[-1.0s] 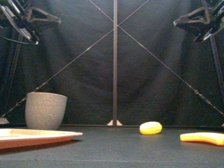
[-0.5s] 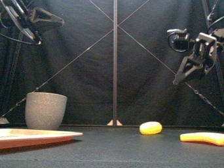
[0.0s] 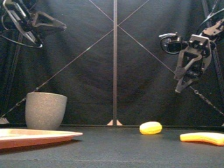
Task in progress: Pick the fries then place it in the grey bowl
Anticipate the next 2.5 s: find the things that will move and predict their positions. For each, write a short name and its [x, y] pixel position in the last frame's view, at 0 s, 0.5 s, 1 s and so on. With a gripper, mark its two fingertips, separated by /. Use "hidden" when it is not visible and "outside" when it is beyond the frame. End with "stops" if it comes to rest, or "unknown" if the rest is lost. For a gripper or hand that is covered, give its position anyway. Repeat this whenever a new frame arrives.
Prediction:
left gripper: [66, 27]/[65, 28] [67, 29]/[66, 31] [66, 34]/[64, 36] [66, 35]/[65, 37] [65, 39]/[64, 41] [65, 42]/[64, 43]
right gripper: [176, 79]/[177, 92] outside [207, 86]/[220, 95] [202, 93]/[215, 102] [195, 114]/[211, 119] [190, 131]/[207, 132]

